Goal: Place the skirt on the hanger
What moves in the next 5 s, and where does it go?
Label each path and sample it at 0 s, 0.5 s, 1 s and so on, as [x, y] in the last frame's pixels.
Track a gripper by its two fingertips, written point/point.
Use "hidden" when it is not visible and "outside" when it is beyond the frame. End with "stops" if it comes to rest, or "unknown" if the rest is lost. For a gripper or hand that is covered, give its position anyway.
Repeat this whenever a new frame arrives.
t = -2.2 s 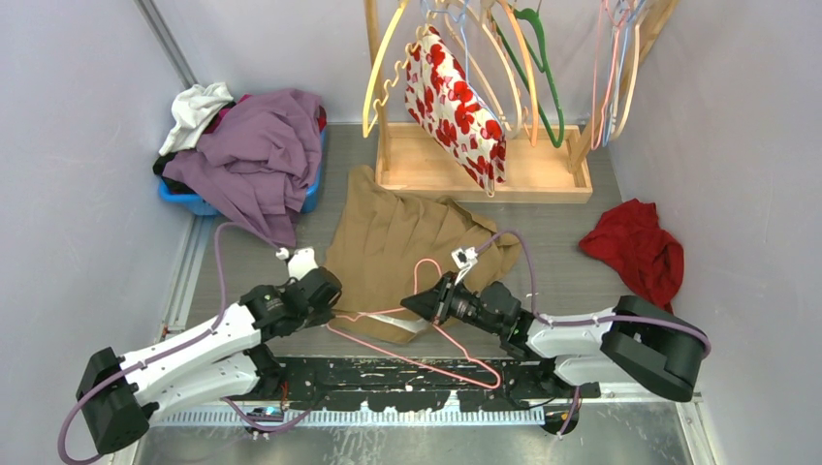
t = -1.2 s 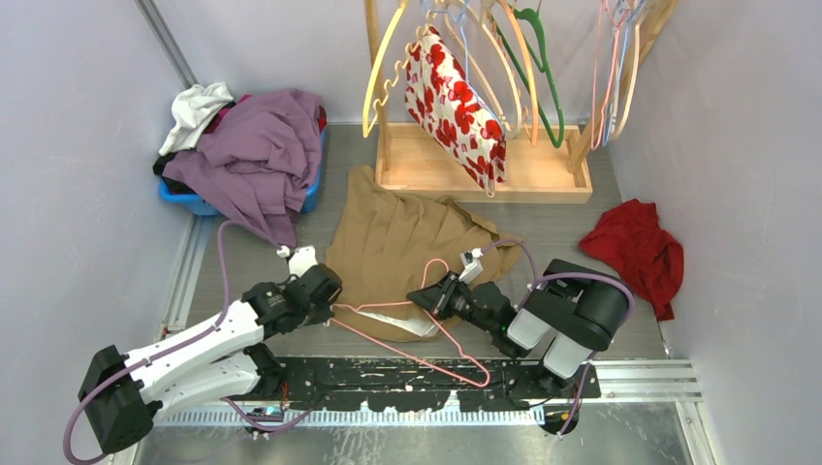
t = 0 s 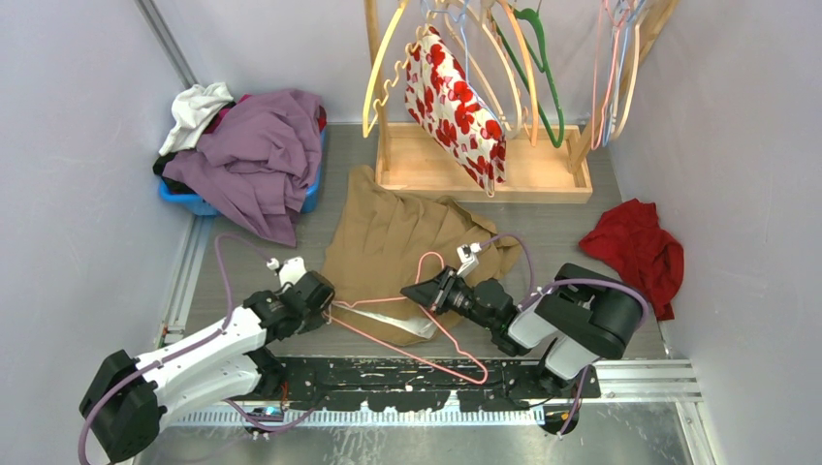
pink wire hanger: [414, 325] [414, 324] [413, 322] [410, 317] [407, 313] [406, 307] [407, 312] [408, 320] [414, 318] [415, 316] [408, 315]
robot's left gripper: [314, 318]/[315, 318] [315, 316]/[315, 316] [314, 314]/[315, 314] [306, 299]/[309, 298] [307, 293]/[309, 292] [307, 291]/[309, 290] [310, 284]/[311, 283] stops
robot's right gripper: [403, 288]/[403, 288] [402, 286]/[403, 286] [403, 281]/[404, 281] [400, 277]/[401, 277] [397, 275]/[398, 275] [392, 270]/[393, 269] [381, 283]/[382, 282] [387, 288]/[389, 287] [404, 286]/[405, 285] [400, 283]/[401, 282] [391, 285]/[392, 285]

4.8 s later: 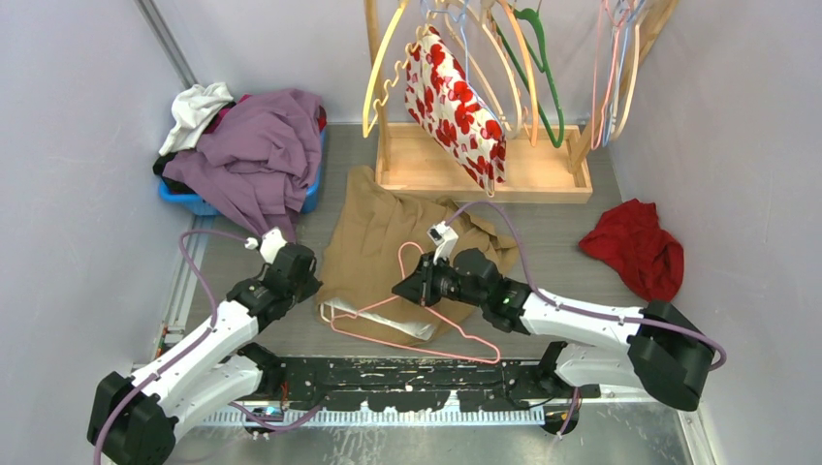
brown skirt: [403, 257] [403, 257] [402, 258] [399, 261] [390, 264] [384, 265] [379, 267] [375, 268] [369, 270] [362, 273] [354, 278]
pink wire hanger: [410, 316] [406, 313] [401, 305] [398, 303] [392, 311] [386, 304] [374, 302] [364, 295] [356, 304] [349, 316] [340, 317]
robot's right gripper: [394, 289]/[395, 288] [391, 283]/[392, 282] [385, 274]/[386, 273] [386, 276]/[387, 276] [383, 287]/[384, 287] [372, 279]/[373, 280] [360, 282]/[361, 283] [350, 273]/[350, 273] [344, 277]/[345, 278] [336, 292]/[337, 292] [322, 296]/[323, 297]

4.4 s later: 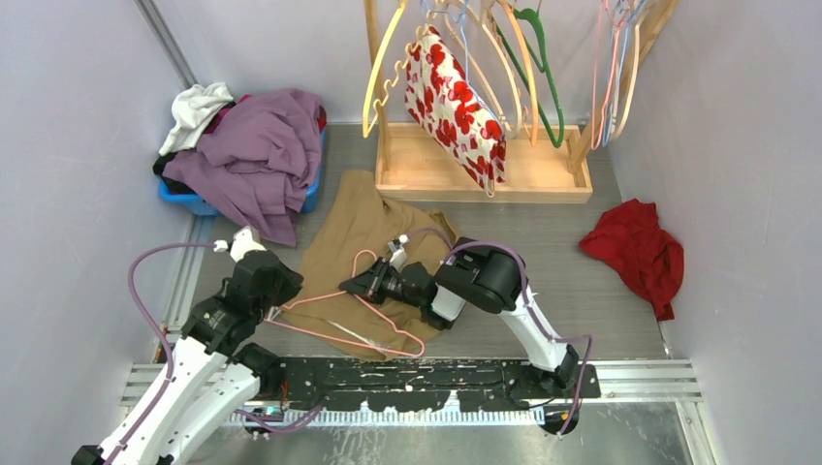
brown skirt: [363, 272] [356, 277] [349, 281] [343, 283] [349, 288] [346, 293] stops
pink wire hanger: [351, 316] [342, 317] [334, 317] [325, 310] [330, 287] [336, 284] [339, 283] stops
robot's left gripper: [299, 276]/[299, 276] [300, 278]/[301, 277] [295, 273]/[296, 273] [285, 267]/[286, 266] [279, 265]/[279, 264] [256, 269]/[258, 268] [240, 263]/[257, 256] [242, 267]/[262, 262] [239, 269]/[262, 265] [242, 274]/[264, 271] [244, 275]/[266, 271]
robot's right gripper: [340, 287]/[340, 287] [332, 297]/[333, 297] [320, 296]/[321, 297] [309, 282]/[309, 283] [308, 255]/[308, 256] [315, 249]/[315, 250] [321, 249]/[321, 250] stops

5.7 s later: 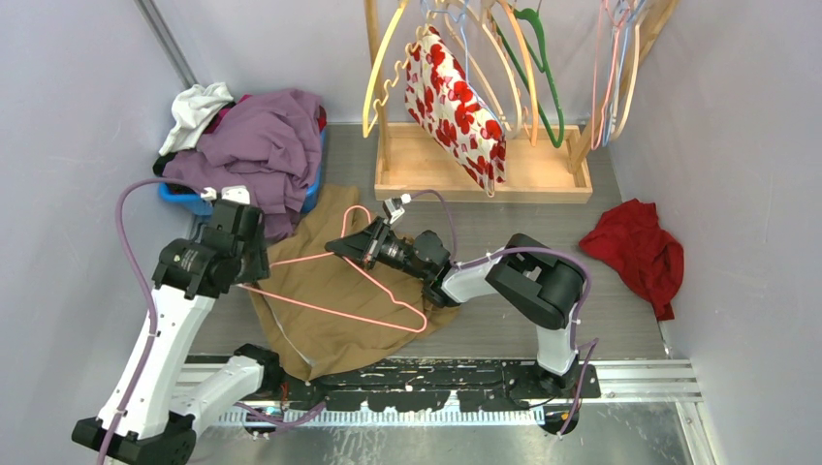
pink wire hanger: [342, 279] [342, 277] [347, 276] [351, 278] [359, 276] [361, 276] stops
robot's left gripper: [238, 272]/[260, 268] [244, 272]/[264, 269] [248, 273]/[267, 270] [259, 270]/[278, 268] [256, 267]/[275, 265] [253, 272]/[272, 270] [257, 277]/[275, 276] [259, 275]/[277, 274] [269, 274]/[278, 274] [275, 273]/[282, 273] [279, 270]/[285, 270]
robot's right gripper: [325, 246]/[325, 247] [327, 245]/[327, 245] [328, 241]/[329, 241] [332, 244]/[332, 245] [341, 243]/[341, 243] [343, 242]/[343, 243] [345, 241]/[345, 242] stops

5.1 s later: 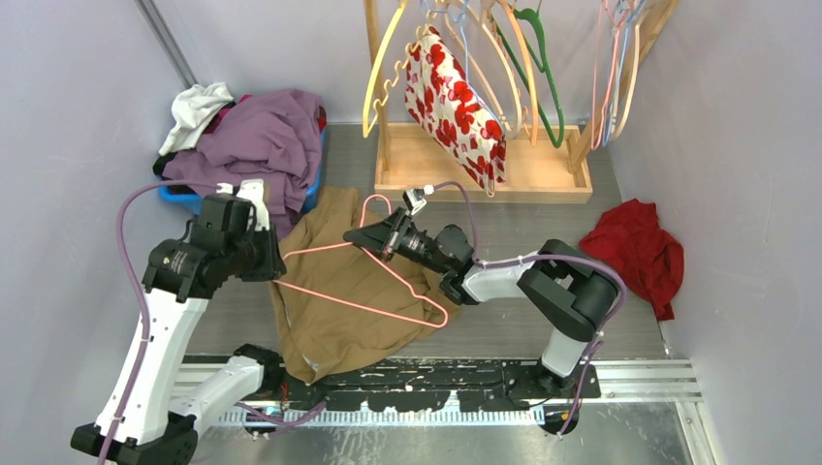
brown skirt: [353, 289] [354, 290] [348, 291] [342, 292] [340, 292] [340, 292] [337, 290] [348, 279] [380, 258] [392, 254] [392, 254]
pink wire hanger: [363, 271] [355, 270] [338, 279] [317, 292] [309, 299] [306, 303] [306, 302] [320, 293] [357, 281] [374, 279] [374, 279]
red and white floral garment: [455, 110] [455, 110] [455, 110] [455, 110] [455, 110] [455, 110] [455, 110] [454, 109] [447, 97] [446, 89] [456, 122]
robot's left gripper: [280, 269]/[286, 268] [282, 263]/[292, 262] [271, 272]/[294, 270] [260, 278]/[303, 272] [266, 277]/[307, 270] [268, 277]/[309, 270] [281, 275]/[319, 268] [294, 266]/[331, 260] [312, 266]/[345, 260] [337, 266]/[369, 264] [341, 263]/[374, 261]
robot's right gripper: [344, 235]/[344, 236] [339, 233]/[339, 233] [323, 245]/[324, 245] [308, 264]/[309, 264] [307, 273]/[323, 278] [363, 278]/[396, 276] [412, 323]/[447, 321] [438, 287]/[440, 288] [458, 231]/[460, 232] [458, 213]/[475, 218] [445, 288]/[453, 288]

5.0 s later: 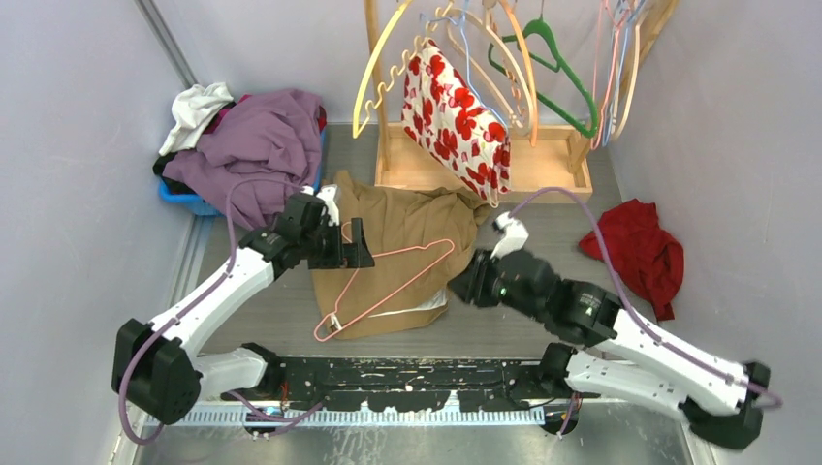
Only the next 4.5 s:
red and white floral garment: [456, 123] [455, 98] [452, 118] [455, 107] stops
robot's left gripper: [341, 263]/[373, 262] [354, 244]/[384, 241] [368, 244]/[396, 244] [362, 252]/[392, 253] stops
robot's right gripper: [448, 282]/[457, 282] [412, 313]/[426, 310] [429, 307]/[434, 307] [428, 305]/[430, 305] [442, 297]/[446, 298] [434, 296]/[440, 297] [431, 293]/[438, 294] [431, 292]/[438, 293] [428, 291]/[434, 291] [422, 291]/[430, 291]

